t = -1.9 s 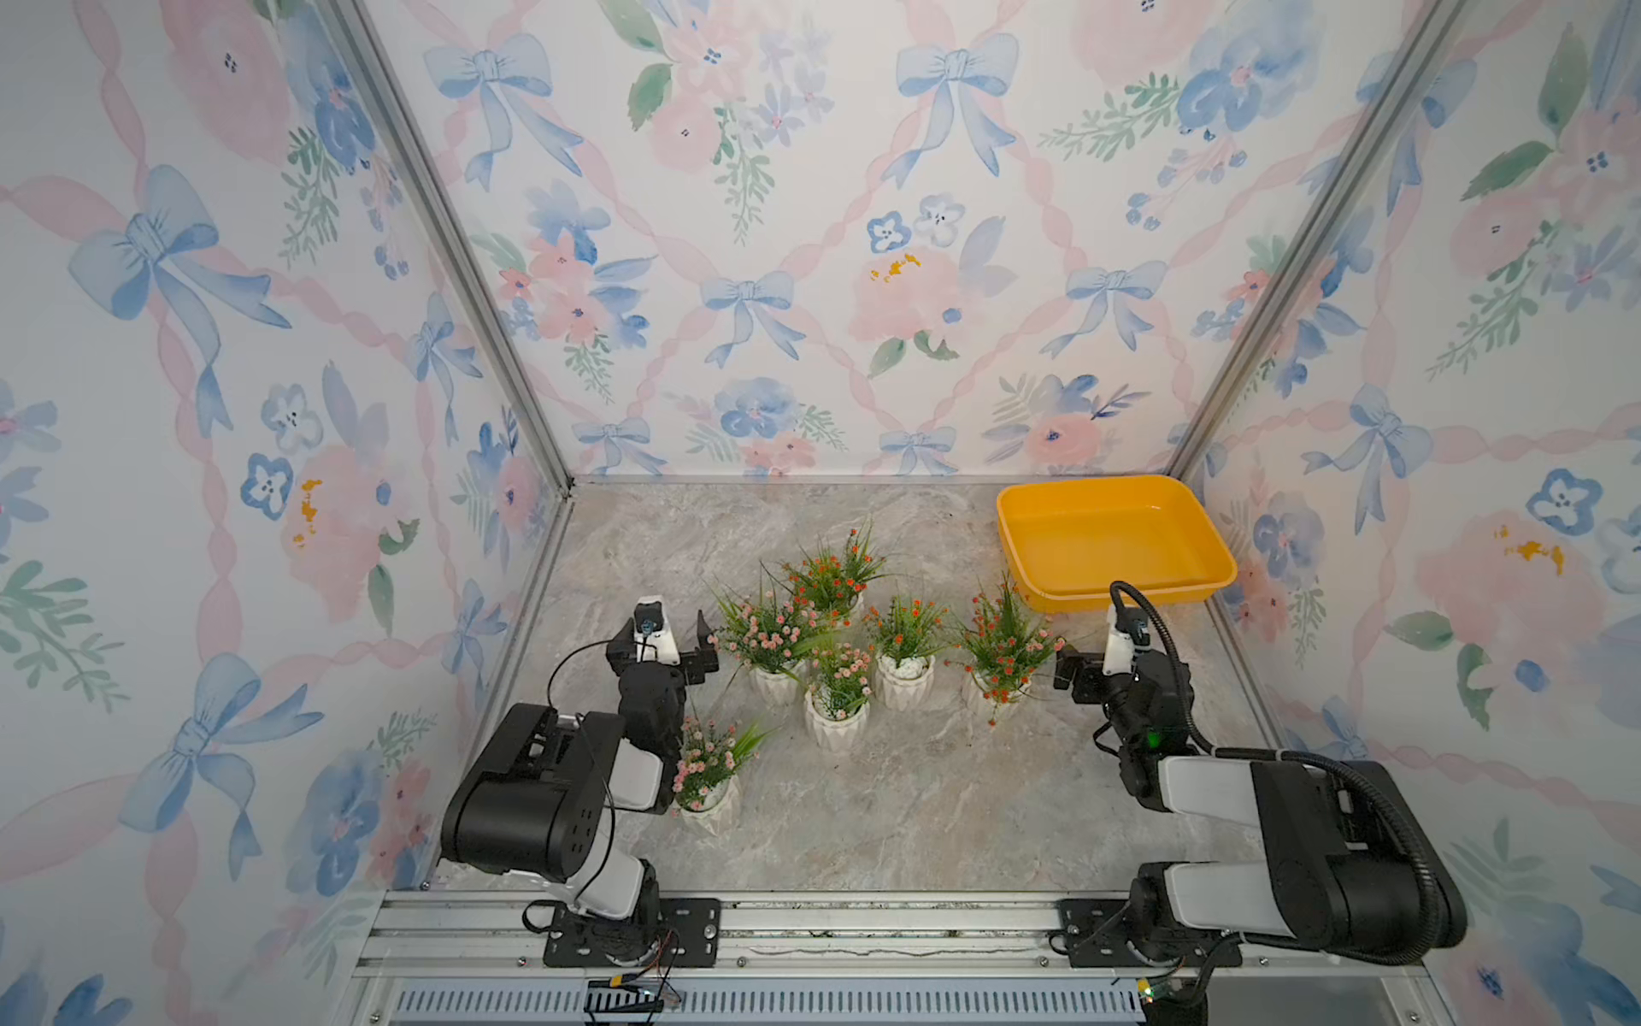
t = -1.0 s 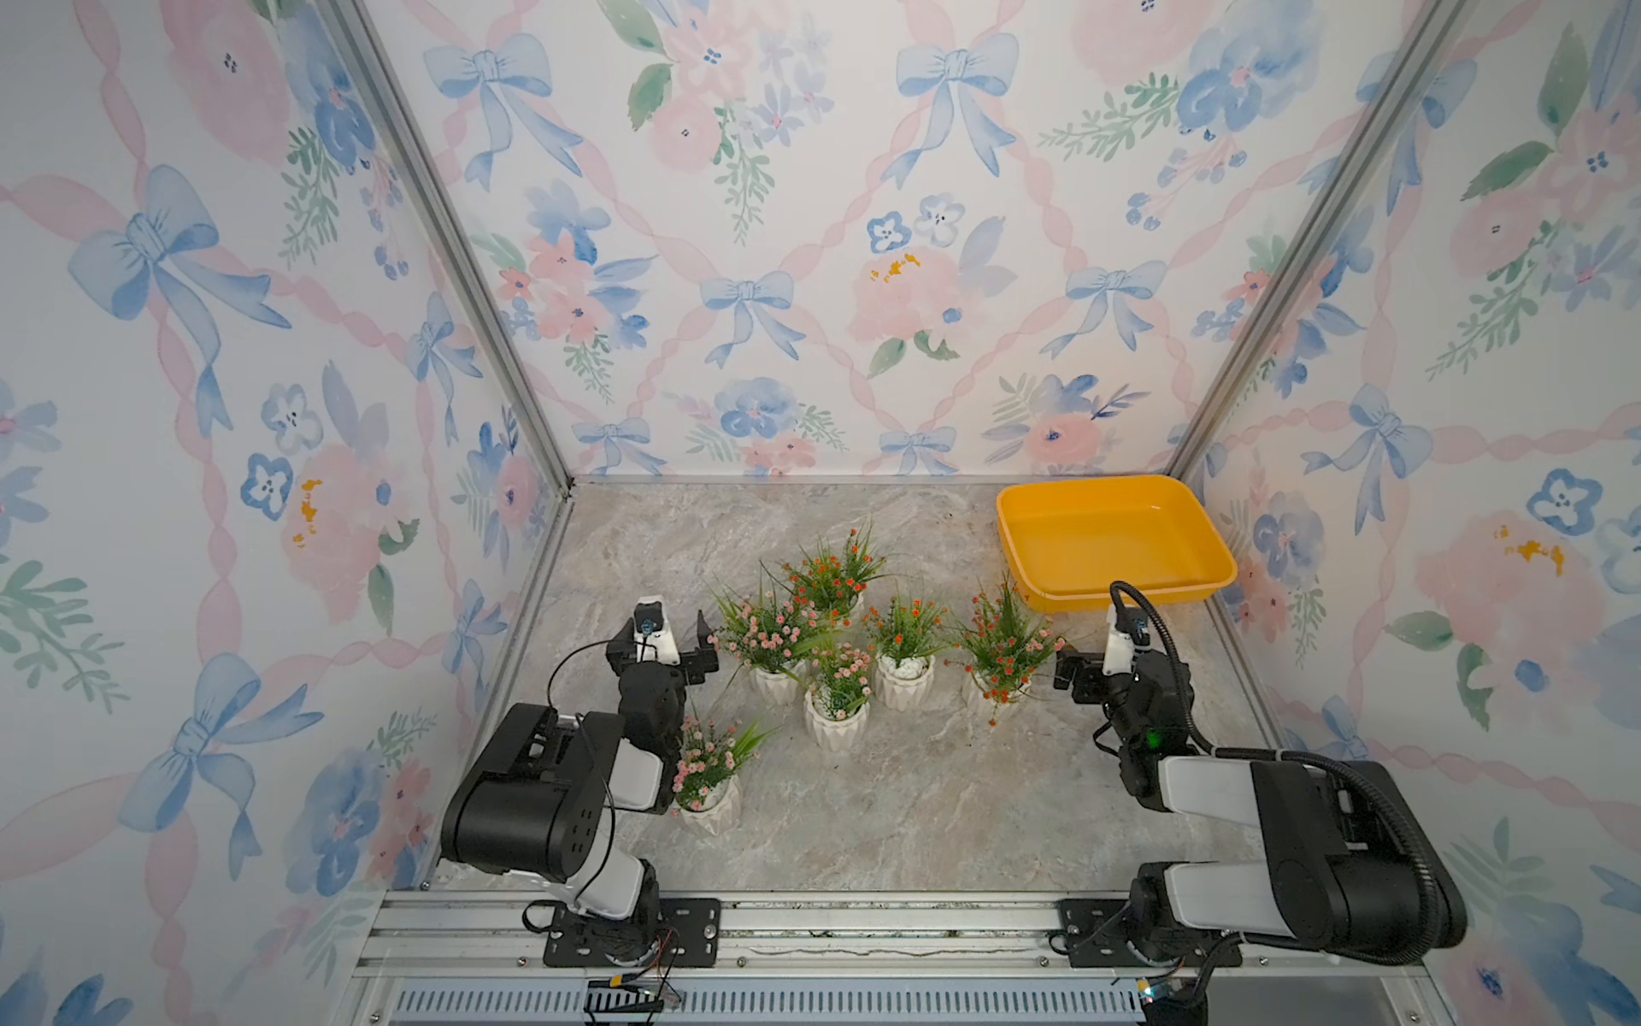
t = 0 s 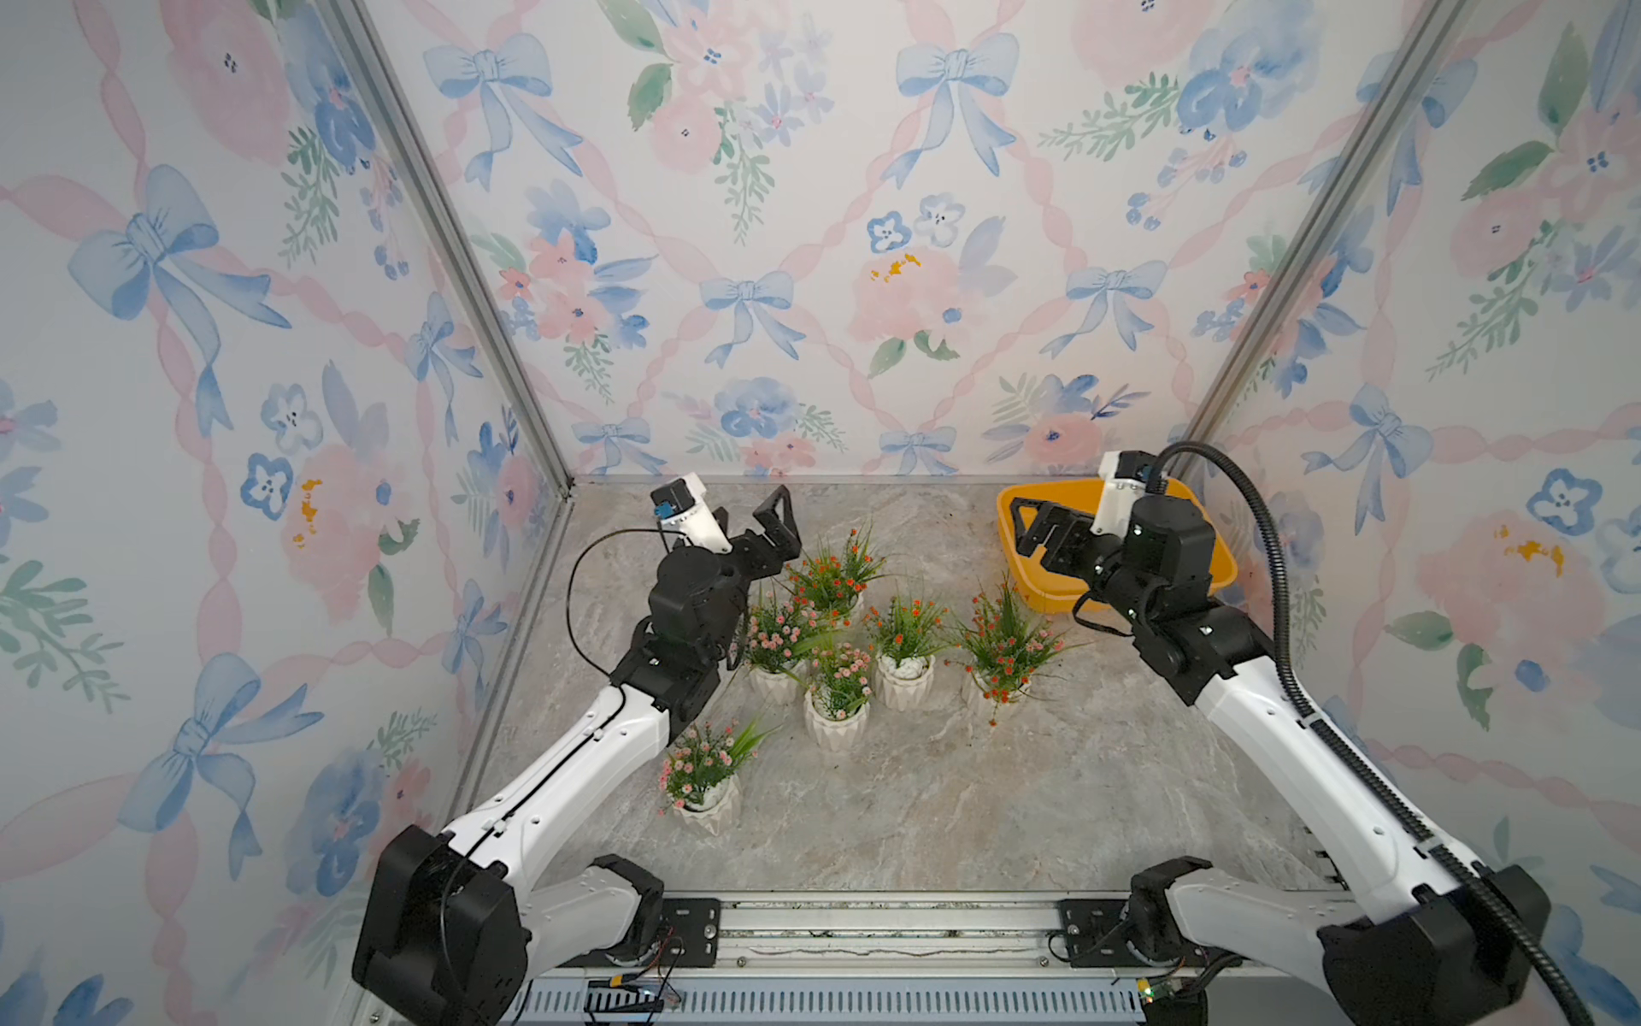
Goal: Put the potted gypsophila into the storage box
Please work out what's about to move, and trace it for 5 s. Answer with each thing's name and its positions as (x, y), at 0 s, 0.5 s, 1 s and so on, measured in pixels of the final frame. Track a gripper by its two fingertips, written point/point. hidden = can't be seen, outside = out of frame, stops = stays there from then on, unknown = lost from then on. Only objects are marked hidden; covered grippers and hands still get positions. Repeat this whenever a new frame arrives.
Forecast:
left gripper: (723, 505)/(785, 487) (782, 495)/(842, 481) (821, 480)/(880, 468) (831, 471)/(888, 458) (839, 492)/(895, 481) (838, 479)/(897, 469) (799, 475)/(858, 464) (791, 478)/(850, 468) (774, 498)/(833, 485) (764, 505)/(823, 492) (756, 505)/(815, 492)
right gripper: (1013, 498)/(1072, 510) (992, 504)/(1042, 507) (996, 542)/(1037, 521) (1105, 638)/(1146, 608) (1100, 665)/(1144, 689) (1061, 706)/(1104, 739) (1025, 678)/(1059, 708) (1010, 667)/(1035, 699) (995, 657)/(1018, 693) (982, 657)/(1002, 685) (986, 661)/(1000, 681)

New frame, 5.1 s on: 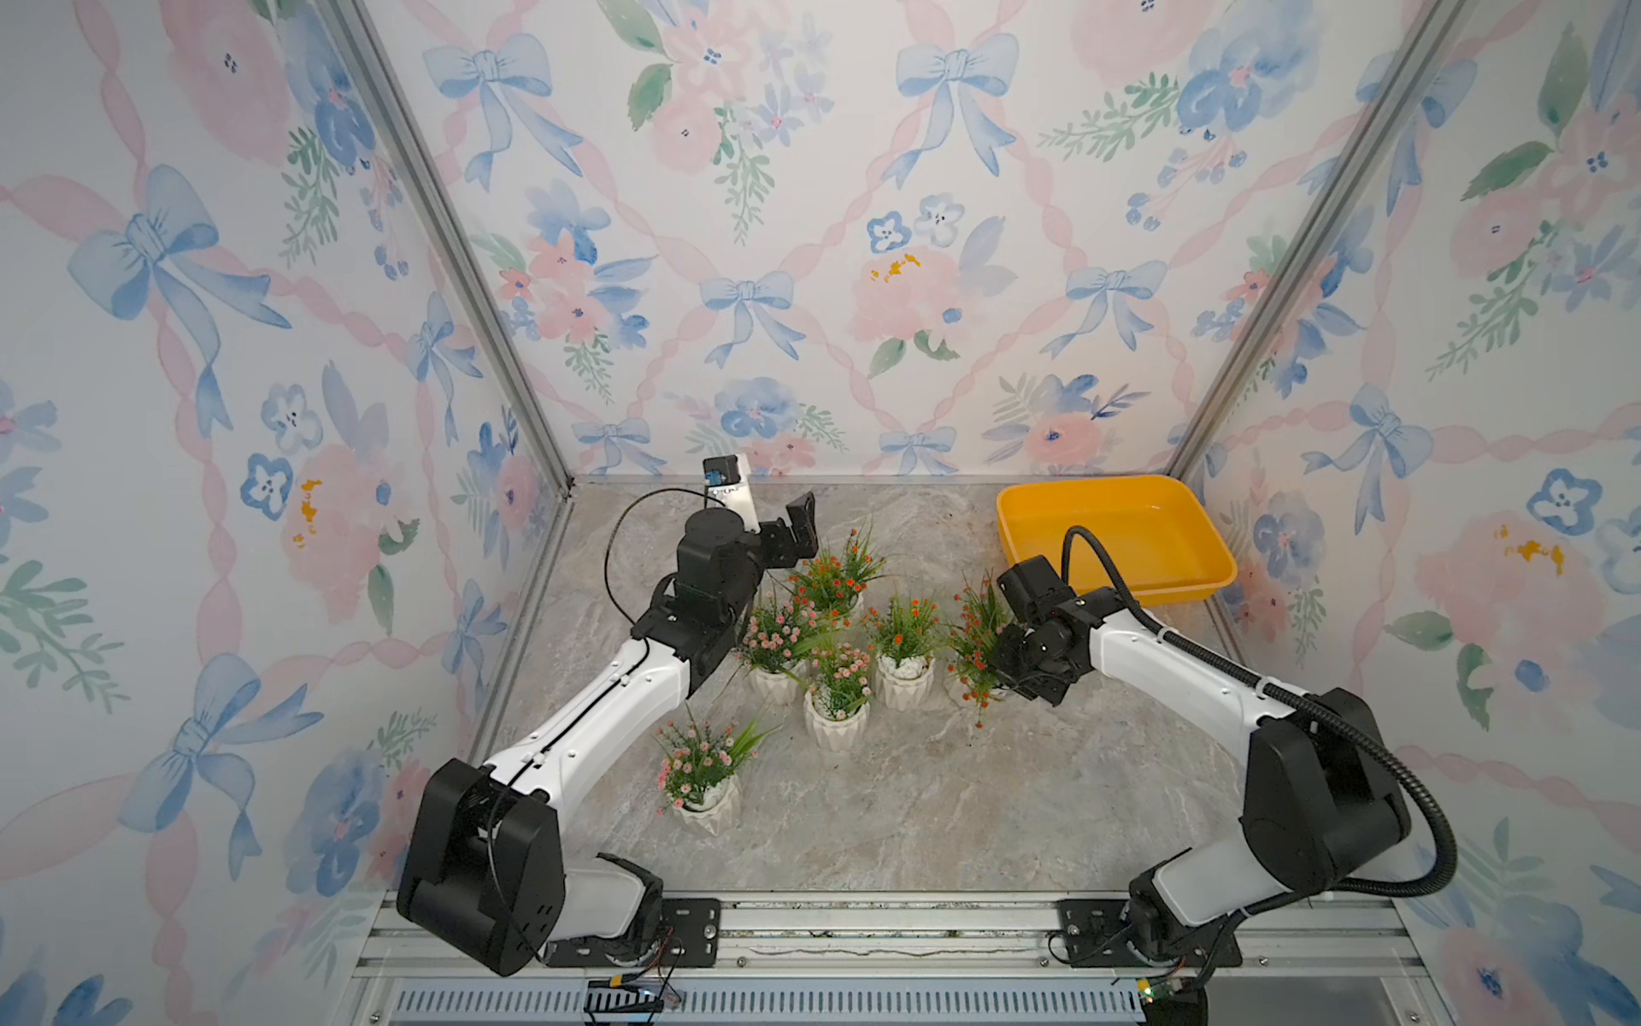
potted plant with red flowers: (987, 652) (1008, 634) (1087, 536) (1156, 490) (1160, 488) (1161, 487) (1161, 486) (1164, 485) (1155, 484) (1090, 480) (1041, 528)
yellow storage box: (1113, 541) (1113, 541) (1113, 541) (1113, 541) (1115, 539) (1115, 539) (1115, 539) (1114, 539) (1104, 543) (1059, 557) (1021, 616)
left gripper: (754, 505)/(813, 492) (741, 505)/(800, 492) (741, 475)/(797, 459) (774, 472)/(828, 454) (787, 467)/(840, 449) (792, 464)/(846, 446) (792, 471)/(847, 457) (787, 477)/(844, 463) (773, 482)/(830, 467) (764, 480)/(823, 467) (756, 495)/(815, 485)
right gripper: (987, 662)/(1000, 680) (1010, 646)/(1021, 662) (1090, 549)/(1100, 564) (1156, 505)/(1164, 521) (1163, 505)/(1171, 521) (1167, 505)/(1174, 521) (1156, 518)/(1173, 553) (1127, 564)/(1151, 604) (1100, 579)/(1115, 608) (1079, 590)/(1092, 610) (1051, 649)/(1064, 667)

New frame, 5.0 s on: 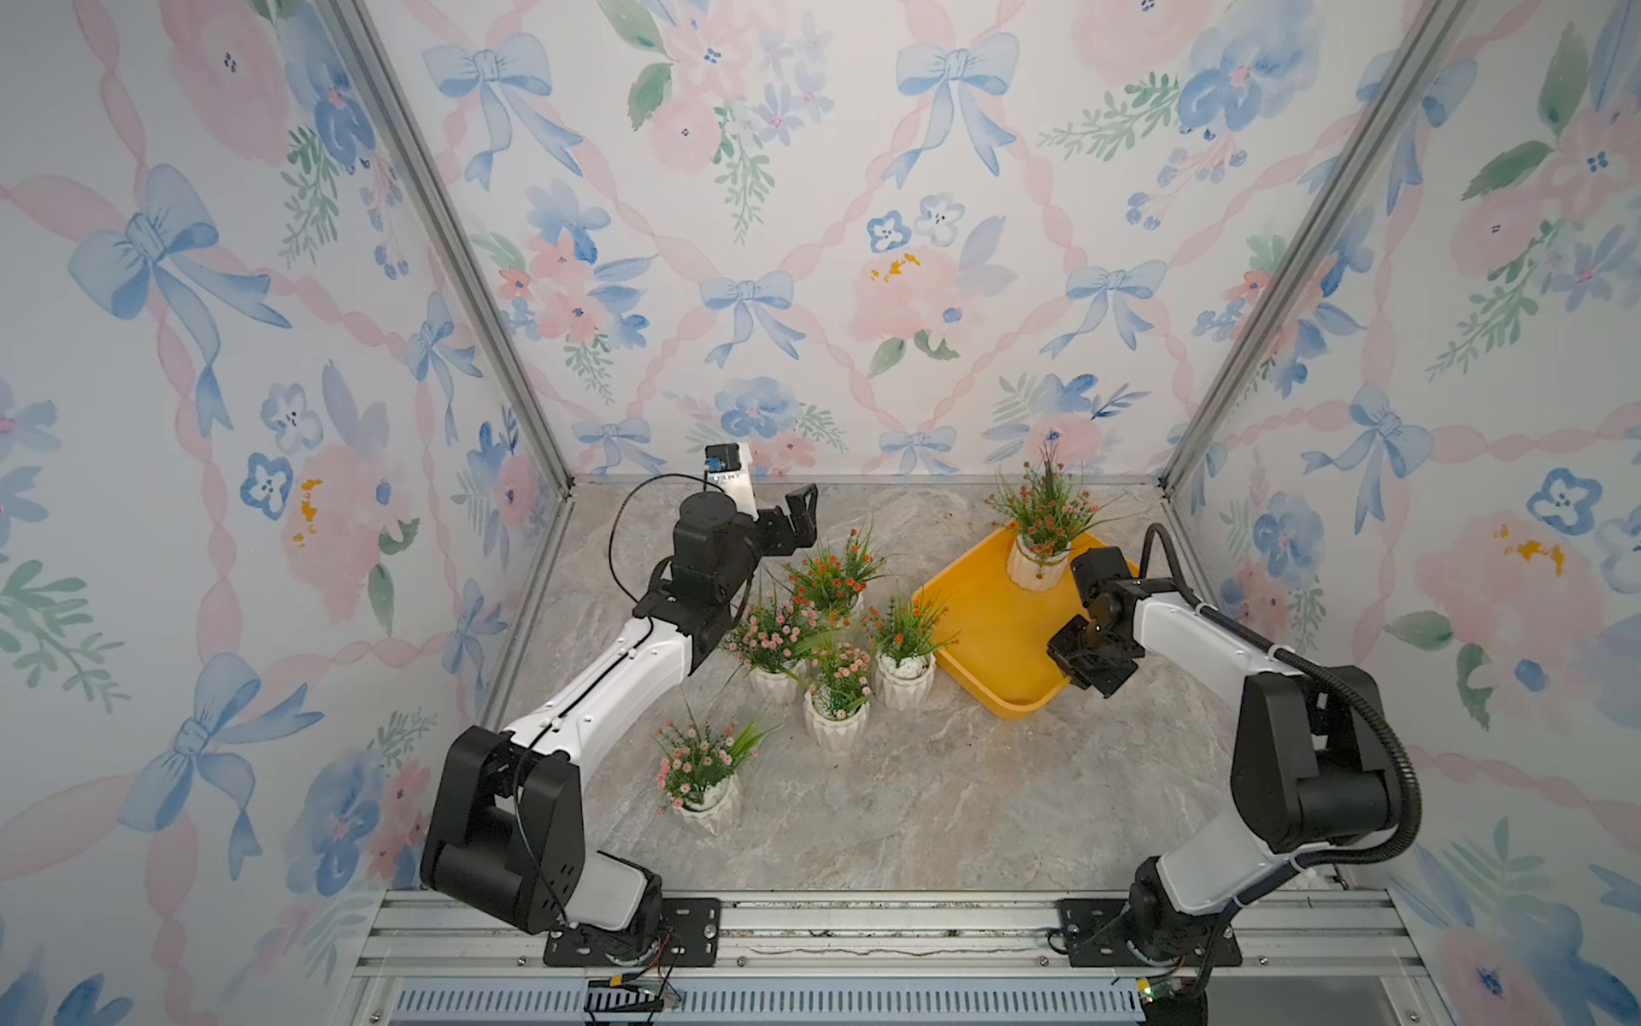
potted plant with red flowers: (1041, 528) (1054, 549) (1074, 562) (1085, 585) stops
yellow storage box: (1021, 616) (1036, 639) (1054, 662) (1072, 685) stops
left gripper: (756, 495)/(815, 485) (751, 510)/(813, 503) (797, 464)/(856, 457) (828, 459)/(885, 446) (826, 449)/(877, 431) (842, 458)/(896, 445) (859, 467)/(914, 459) (838, 469)/(895, 463) (759, 462)/(818, 453) (721, 464)/(780, 452) (708, 465)/(767, 451)
right gripper: (1051, 649)/(1064, 667) (1056, 675)/(1069, 693) (1082, 698)/(1095, 716) (1105, 734)/(1118, 754) (1126, 726)/(1156, 762) (1122, 713)/(1154, 752) (1118, 700)/(1153, 742) (1070, 682)/(1101, 723) (956, 655)/(974, 690) (894, 646)/(909, 679) (884, 647)/(896, 675)

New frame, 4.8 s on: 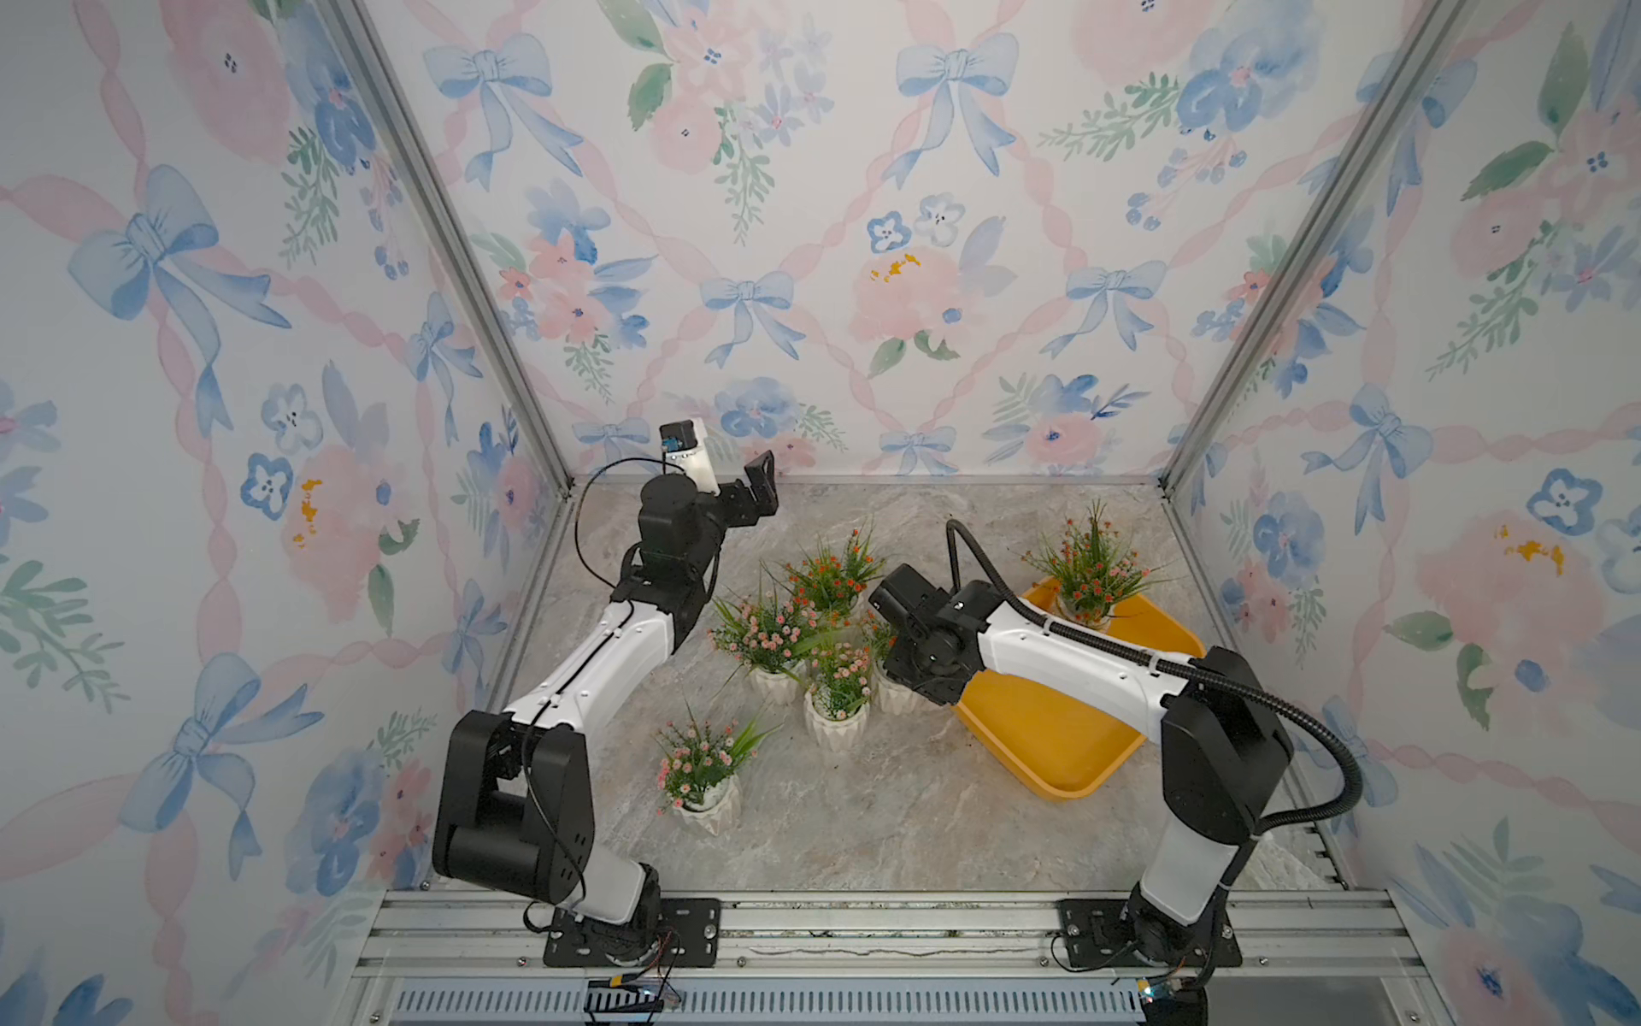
potted plant with orange flowers: (900, 654) (893, 656) (885, 659) (924, 634) (1014, 641) (1128, 681) (1139, 677) (1142, 661) (1148, 647) (1156, 638) (1160, 636)
left gripper: (713, 464)/(772, 451) (701, 467)/(760, 451) (690, 474)/(747, 459) (702, 468)/(759, 453) (729, 458)/(785, 442) (761, 445)/(817, 429) (763, 443)/(819, 427) (760, 447)/(815, 430) (752, 449)/(807, 431) stops
right gripper: (882, 644)/(897, 677) (887, 651)/(895, 672) (887, 656)/(895, 672) (929, 635)/(937, 650) (1022, 649)/(1031, 664) (1136, 693)/(1146, 709) (1148, 682)/(1157, 699) (1152, 666)/(1160, 682) (1159, 651)/(1166, 667) (1170, 634)/(1180, 658) (1149, 631)/(1171, 670)

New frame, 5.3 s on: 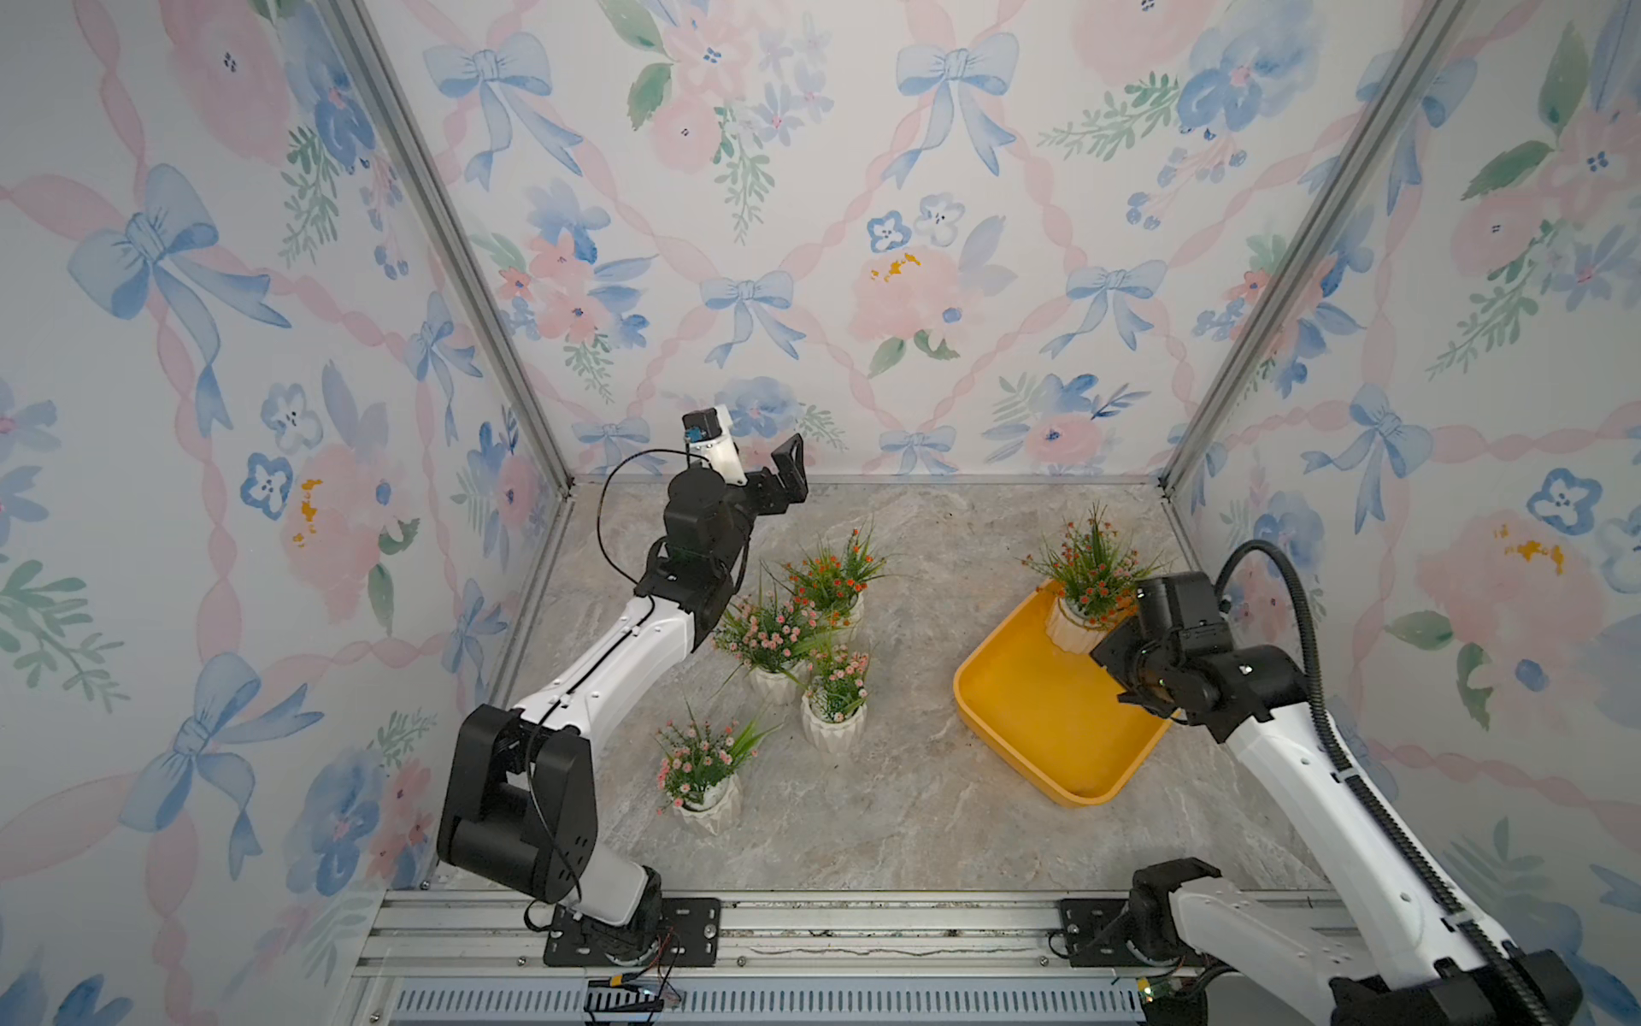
potted plant with pink flowers: (833, 695) (833, 695) (833, 695) (833, 695) (841, 699) (857, 697) (889, 672) stops
left gripper: (744, 446)/(800, 433) (721, 446)/(777, 433) (710, 459)/(769, 446) (710, 463)/(769, 451) (710, 466)/(769, 453) (709, 466)/(768, 453) (706, 462)/(765, 449) (708, 459)/(767, 447) (706, 451)/(765, 438) stops
right gripper: (1090, 654)/(1123, 695) (923, 675)/(931, 726) (849, 662)/(856, 708) (844, 692)/(846, 729) (854, 699)/(856, 727) (873, 690)/(878, 712) (909, 655)/(914, 684) (904, 671)/(911, 715) (903, 681)/(907, 723) (884, 672)/(891, 709) (877, 675)/(885, 700)

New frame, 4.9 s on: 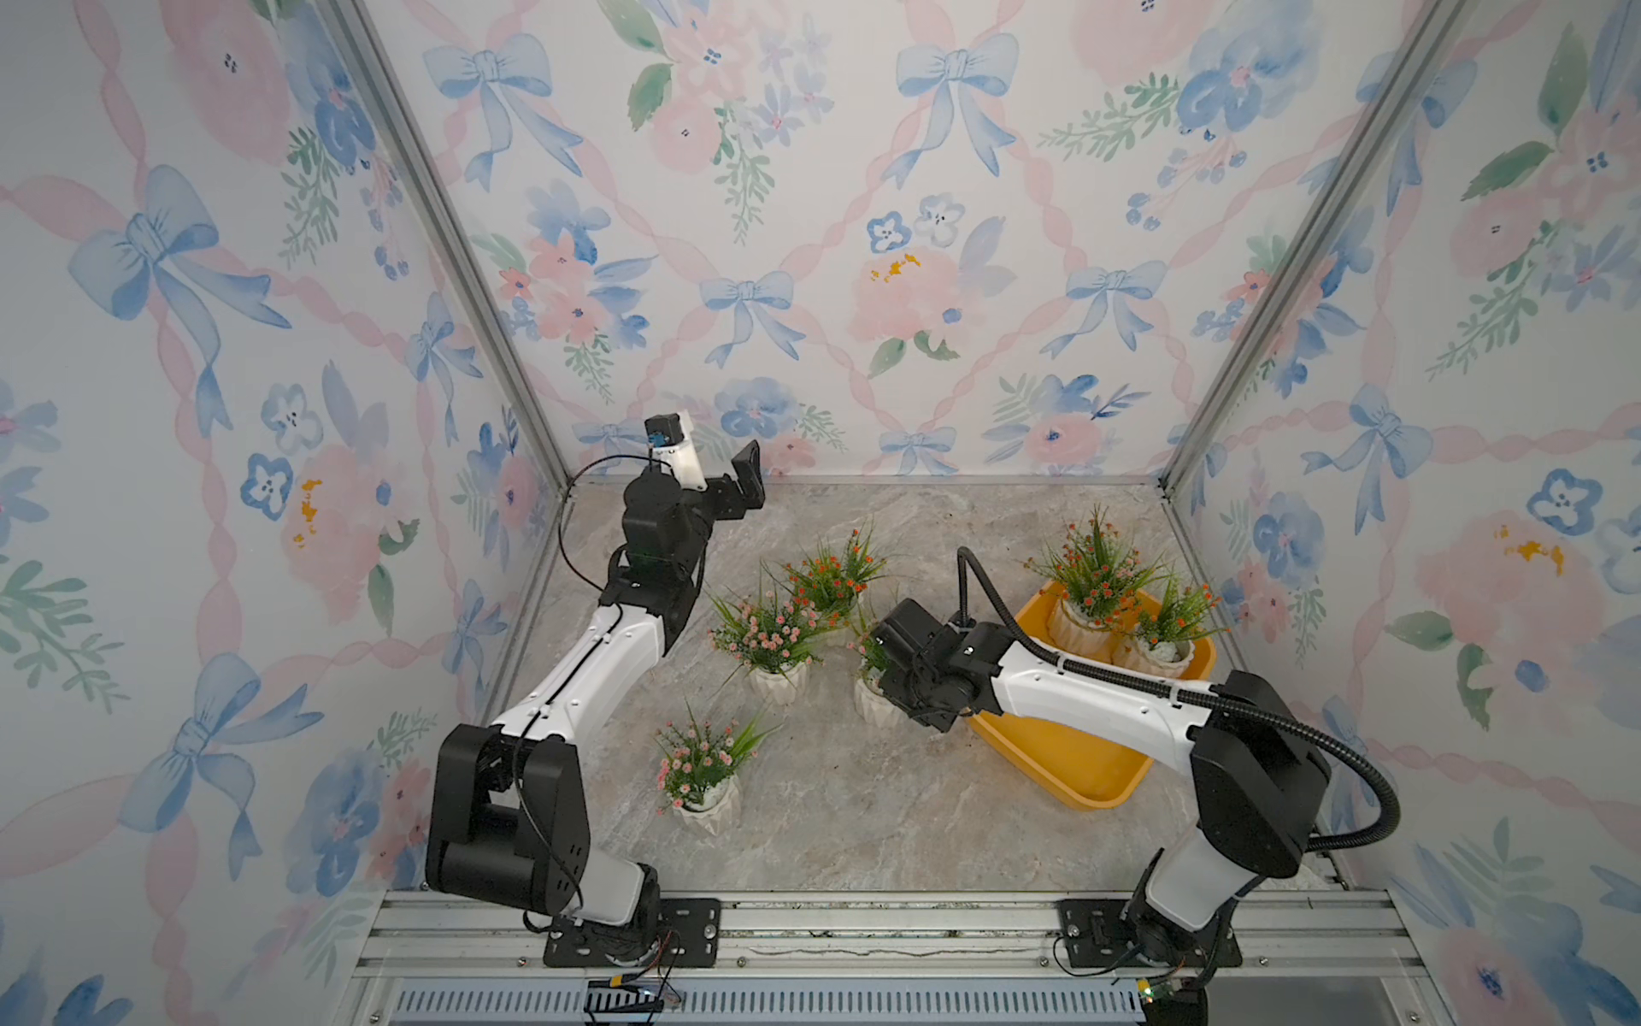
potted plant with pink flowers: (885, 672) (874, 672) (942, 634) (986, 625) (1020, 631) (1053, 637) stops
left gripper: (700, 454)/(756, 439) (692, 451)/(749, 436) (692, 451)/(749, 436) (708, 447)/(765, 433) (732, 441)/(790, 427) (756, 435)/(815, 422) stops
right gripper: (877, 675)/(885, 700) (877, 677)/(885, 695) (946, 644)/(954, 660) (993, 635)/(1000, 650) (1028, 636)/(1035, 652) (1063, 638)/(1070, 654) (1073, 635)/(1080, 651) (1075, 616)/(1093, 655) (1085, 608)/(1113, 649) (1088, 593)/(1123, 627) (1087, 582)/(1126, 610)

